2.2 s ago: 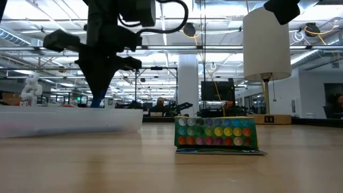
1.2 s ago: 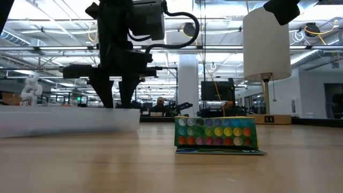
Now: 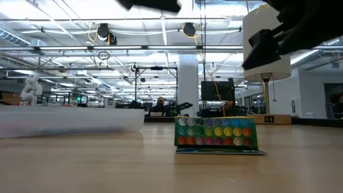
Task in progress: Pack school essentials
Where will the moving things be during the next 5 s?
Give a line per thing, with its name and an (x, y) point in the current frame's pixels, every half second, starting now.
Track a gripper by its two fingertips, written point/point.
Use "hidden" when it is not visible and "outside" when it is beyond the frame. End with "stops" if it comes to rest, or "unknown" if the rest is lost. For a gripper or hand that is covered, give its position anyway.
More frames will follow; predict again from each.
yellow and green crayon box: (216, 133) (216, 133) (217, 133) (220, 130) (221, 130) stops
robot's left gripper: (180, 9)/outside (170, 33)/(166, 15) (178, 99)/(178, 97) (183, 131)/(190, 139) (176, 122)/(186, 129) (183, 128)/(191, 131) (183, 131)/(191, 135) (181, 132)/(189, 136) (179, 133)/(186, 138) stops
robot's right gripper: (275, 59)/(244, 73) (251, 72)/(225, 86) (255, 85)/(226, 94) (256, 86)/(226, 94) (264, 103)/(232, 103) (250, 90)/(216, 97) (243, 94)/(213, 102) (241, 98)/(212, 105) (234, 125)/(207, 125) (236, 123)/(209, 124) (234, 122)/(208, 124)

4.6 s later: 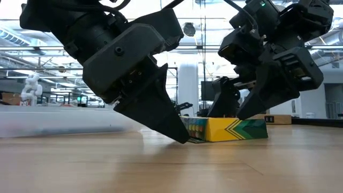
yellow and green crayon box: (223, 129) (223, 129) (222, 129) (222, 129) (227, 129) (223, 129) (218, 124) (214, 114) (211, 106) (212, 108) (213, 109)
robot's left gripper: (179, 133)/(186, 139) (179, 134)/(185, 139) (179, 134)/(185, 139) (179, 134)/(185, 139) (179, 134)/(185, 139) (178, 134)/(185, 139) (181, 131)/(189, 136) (171, 109)/(175, 108) (164, 64)/(170, 61) (164, 65)/(171, 63) (162, 76)/(171, 76)
robot's right gripper: (234, 124)/(209, 124) (236, 121)/(209, 123) (237, 120)/(212, 119) (240, 125)/(214, 124) (254, 140)/(219, 135) (242, 142)/(215, 133) (240, 141)/(215, 133) (240, 141)/(215, 132) (234, 105)/(211, 106) stops

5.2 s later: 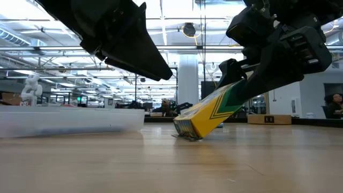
yellow and green crayon box: (213, 109) (210, 98) (204, 45) (199, 11) (193, 2) (193, 0) (193, 0) (192, 0) (185, 1) (171, 4) (160, 18)
robot's left gripper: (162, 77)/(170, 76) (160, 79)/(168, 79) (160, 42)/(173, 37) outside/(178, 15) outside outside outside outside outside outside (147, 10)/(149, 21)
robot's right gripper: (235, 103)/(212, 104) (230, 92)/(209, 96) (227, 38)/(207, 54) outside/(205, 26) outside/(205, 11) outside/(206, 12) outside/(206, 12) outside/(206, 12) outside/(211, 9) outside/(238, 10) outside/(245, 10)

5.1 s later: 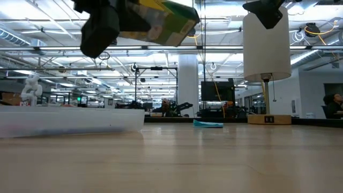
yellow and green crayon box: (159, 21) (137, 36) (105, 68) (100, 85) (103, 99) (101, 105) (100, 108) (100, 109) (100, 110) stops
robot's left gripper: (149, 16)/(150, 27) (132, 34)/(129, 41) (104, 63)/(98, 70) (101, 76)/(94, 83) (102, 89)/(94, 98) (105, 89)/(87, 107) (98, 89)/(76, 107) (102, 70)/(81, 84) (96, 68)/(78, 80) (69, 92)/(62, 95) (77, 98)/(76, 99)

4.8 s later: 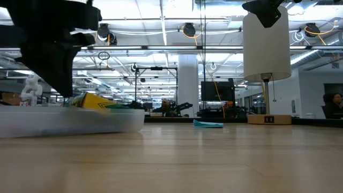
robot's left gripper: (70, 97)/(69, 97) (78, 100)/(77, 100) (100, 88)/(100, 88) (169, 64)/(169, 64) (184, 67)/(185, 68) (195, 98)/(195, 99) (202, 116)/(203, 118) (193, 109)/(193, 110) (200, 107)/(200, 108) (199, 120)/(199, 122) (194, 123)/(195, 124)
robot's right gripper: outside/(244, 10) outside/(244, 10) outside/(239, 26) (224, 75)/(229, 77) (219, 99)/(228, 104) (214, 92)/(222, 102) (218, 104)/(226, 114) (218, 109)/(228, 120) (216, 108)/(227, 120) (215, 108)/(227, 121) (211, 117)/(222, 128)

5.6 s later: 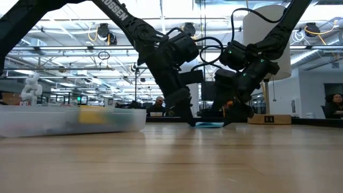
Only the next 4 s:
robot's left gripper: (193, 124)/(194, 125) (187, 126)/(187, 127) stops
robot's right gripper: (212, 116)/(222, 129) (214, 111)/(221, 124) (222, 114)/(226, 125) (220, 115)/(227, 126) (216, 121)/(226, 131) (213, 116)/(221, 128) (232, 127)/(229, 131) (234, 129)/(222, 119) (226, 122)/(217, 115)

